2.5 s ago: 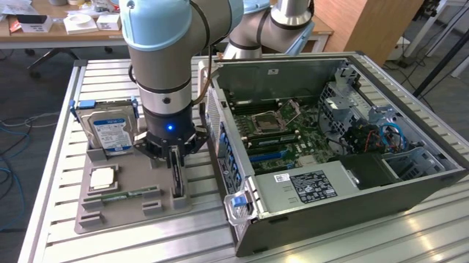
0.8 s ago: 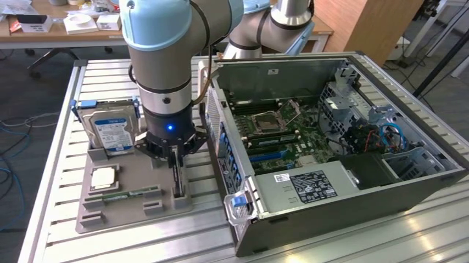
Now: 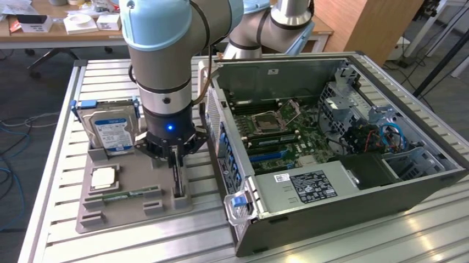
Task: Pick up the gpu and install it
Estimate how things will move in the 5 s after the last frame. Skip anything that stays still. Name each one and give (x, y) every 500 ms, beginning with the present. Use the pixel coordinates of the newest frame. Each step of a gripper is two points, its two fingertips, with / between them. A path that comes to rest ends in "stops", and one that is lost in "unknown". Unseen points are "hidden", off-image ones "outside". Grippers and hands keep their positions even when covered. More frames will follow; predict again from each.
black graphics card: (177, 172) (177, 171) (176, 166) (176, 160) (175, 153) (174, 144) (173, 135) (172, 126) (171, 117) (171, 107) (170, 93)
gripper: (179, 164)/(171, 165) (179, 162)/(171, 163) (178, 157)/(170, 158) (178, 151)/(170, 152) (177, 144)/(169, 145) (177, 136)/(168, 137) (176, 128)/(167, 129) (175, 119)/(166, 119) (175, 109)/(165, 110) (174, 98)/(163, 99) (173, 88)/(162, 88)

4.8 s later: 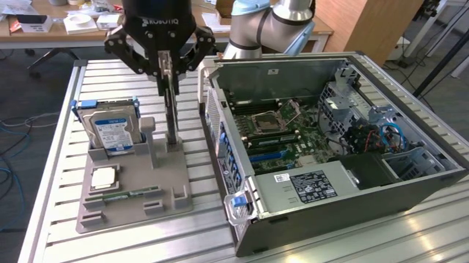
black graphics card: (170, 101) (169, 85) (169, 84) (169, 84) (170, 84) (174, 84) (178, 83) (183, 83) (188, 83) (193, 83) (198, 82)
gripper: (174, 92)/(163, 92) (173, 80)/(161, 81) (173, 80)/(162, 81) (173, 80)/(162, 81) (173, 80)/(162, 81) (177, 80)/(165, 80) (181, 79)/(170, 80) (185, 79)/(174, 80) (189, 79)/(178, 79) (194, 78)/(183, 79) (199, 78)/(189, 79)

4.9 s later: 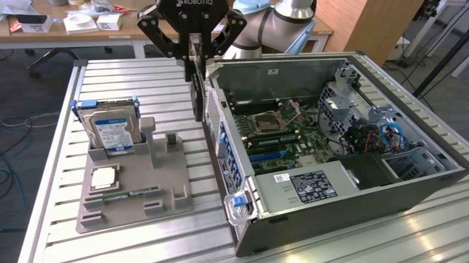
black graphics card: (197, 83) (202, 82) (207, 82) (212, 81) (217, 81) (222, 80) (227, 80) (233, 80) (237, 80) (242, 80) (247, 80)
gripper: (198, 78)/(188, 79) (203, 78)/(193, 78) (208, 77)/(197, 78) (212, 77)/(202, 78) (217, 77)/(206, 77) (221, 77)/(210, 77) (226, 76)/(216, 77) (231, 76)/(221, 76) (235, 76)/(225, 76) (240, 75)/(230, 76) (244, 75)/(234, 75)

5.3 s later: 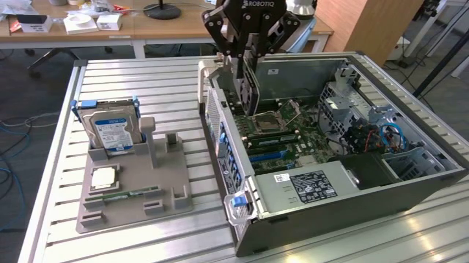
black graphics card: (249, 79) (252, 79) (255, 79) (259, 79) (264, 79) (269, 79) (274, 79) (279, 78) (284, 78) (290, 78) (295, 78)
gripper: (246, 75)/(236, 75) (249, 75)/(239, 75) (252, 74)/(243, 75) (255, 74)/(246, 75) (260, 74)/(251, 75) (266, 74)/(257, 74) (271, 73)/(262, 74) (276, 73)/(267, 74) (280, 73)/(271, 73) (286, 73)/(278, 73) (292, 72)/(283, 73)

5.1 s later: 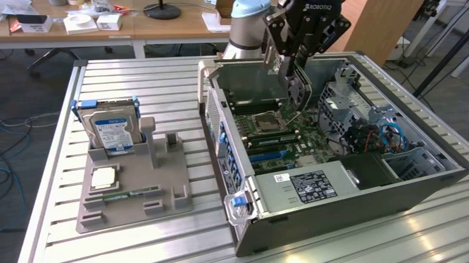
black graphics card: (296, 77) (301, 77) (306, 77) (310, 77) (313, 77) (317, 77) (320, 77) (322, 77) stops
gripper: (293, 72)/(284, 73) (298, 72)/(290, 72) (303, 72)/(295, 72) (308, 71)/(300, 72) (313, 71)/(305, 72) (317, 71)/(309, 71) (320, 71)/(312, 71) (323, 71)/(315, 71) stops

